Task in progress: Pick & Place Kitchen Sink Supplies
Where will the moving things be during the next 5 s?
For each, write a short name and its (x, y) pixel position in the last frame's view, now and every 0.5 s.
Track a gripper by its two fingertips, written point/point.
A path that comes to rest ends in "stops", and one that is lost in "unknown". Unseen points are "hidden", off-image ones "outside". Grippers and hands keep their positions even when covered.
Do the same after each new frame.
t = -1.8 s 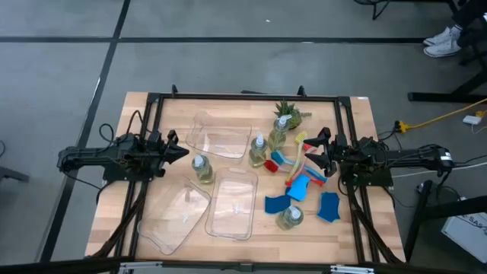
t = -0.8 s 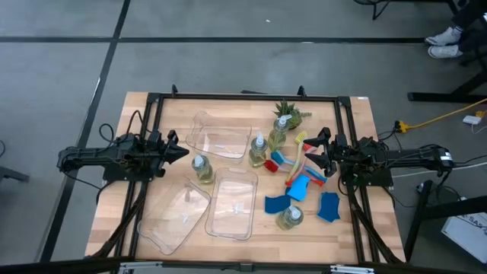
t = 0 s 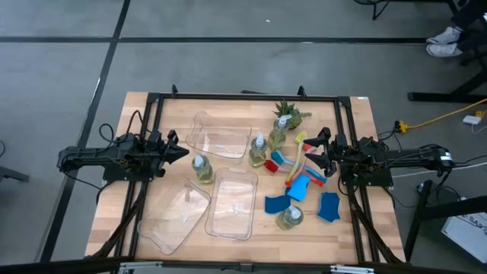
robot's right gripper: (303, 155)/(302, 143) (303, 154)/(303, 141) (304, 146)/(306, 133) (298, 139)/(302, 125) (277, 152)/(278, 136) (260, 141)/(262, 128) (260, 149)/(262, 136) (259, 143)/(262, 129) (263, 155)/(263, 139) (260, 151)/(263, 136) (254, 147)/(258, 134)

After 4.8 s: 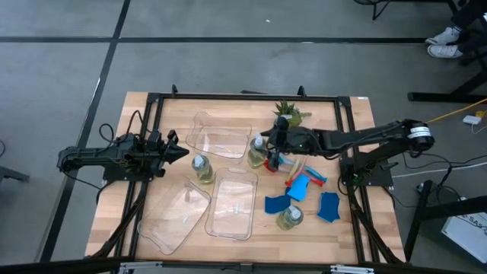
clear soap pump bottle: (257, 151) (256, 151) (257, 146) (254, 136) (247, 129) (239, 133) (234, 135) stops
robot's right gripper: (254, 148)/(258, 134) (255, 145)/(257, 137) (255, 141)/(257, 136) (255, 129)/(257, 122) (240, 120)/(242, 114) (232, 122)/(233, 117) (229, 127)/(230, 122) (228, 130)/(231, 119) (238, 126)/(241, 113) (249, 138)/(251, 125) (269, 153)/(270, 139)

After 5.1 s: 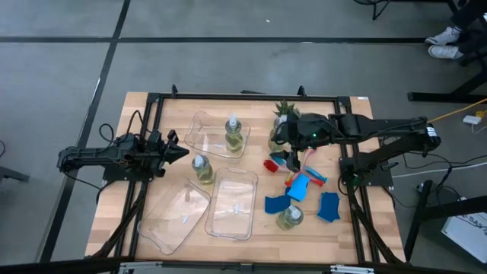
clear soap pump bottle: (279, 135) (279, 135) (279, 135) (279, 135) (278, 135) (277, 134) (285, 129) (275, 123) (264, 116) stops
robot's right gripper: (270, 155)/(272, 140) (282, 153)/(283, 139) (283, 148)/(287, 135) (283, 133)/(291, 122) (279, 126)/(288, 116) (278, 119)/(289, 111) (281, 116)/(287, 111) (282, 117)/(285, 115) (283, 117)/(284, 116) (283, 116)/(283, 116) (279, 119)/(280, 118)

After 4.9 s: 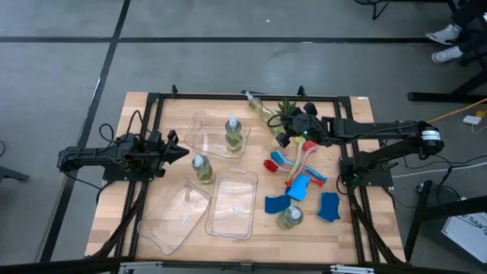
clear soap pump bottle: (289, 218) (289, 218) (289, 218) (289, 218) (289, 218) (289, 218) (288, 218) (286, 219) (284, 214) (275, 199) (270, 181)
dark blue sponge: (278, 204) (278, 204) (278, 204) (278, 204) (278, 204) (278, 204) (278, 204) (278, 204) (275, 201) (269, 184) (267, 185)
robot's right gripper: (281, 119)/(282, 117) (270, 141)/(271, 139) (289, 183)/(287, 175) (309, 223)/(300, 208) (305, 214)/(300, 199) (298, 220)/(293, 205) (293, 223)/(287, 209) (291, 219)/(289, 214) (288, 213)/(286, 208) (281, 201)/(280, 195) (276, 185)/(275, 179)

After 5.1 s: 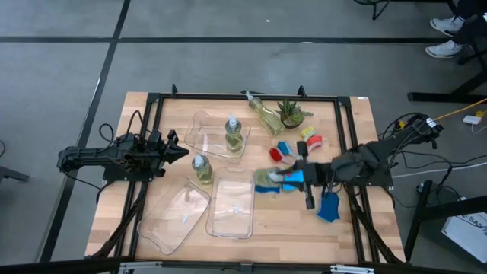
clear soap pump bottle: (269, 177) (262, 151) (247, 143) (228, 130) (210, 118) (207, 118) stops
robot's right gripper: (275, 178)/(274, 173) (276, 148)/(275, 142) (247, 134)/(247, 128) (210, 114)/(210, 109) (201, 101)/(201, 97) (198, 106)/(199, 102) (198, 109)/(199, 104) (200, 110)/(201, 106) (199, 103)/(201, 94) (212, 106)/(212, 95) (242, 118)/(243, 108)

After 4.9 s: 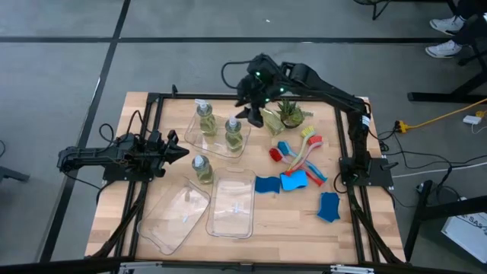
clear soap pump bottle: (266, 116) (266, 116) (266, 116) (266, 116) (266, 116) (267, 115) (268, 112) (268, 108) (267, 87) (262, 88) (262, 110)
small potted succulent: (291, 114) (291, 114) (291, 114) (291, 114) (291, 114) (292, 114) (296, 111) (298, 107) stops
robot's right gripper: (237, 116)/(238, 106) (257, 124)/(259, 115) (265, 111)/(269, 104) (261, 108)/(267, 98) (255, 110)/(263, 98) (255, 112)/(263, 100) (258, 113)/(264, 105) (257, 106)/(261, 100) (254, 80)/(259, 75) (246, 87)/(250, 80) (246, 111)/(248, 101)

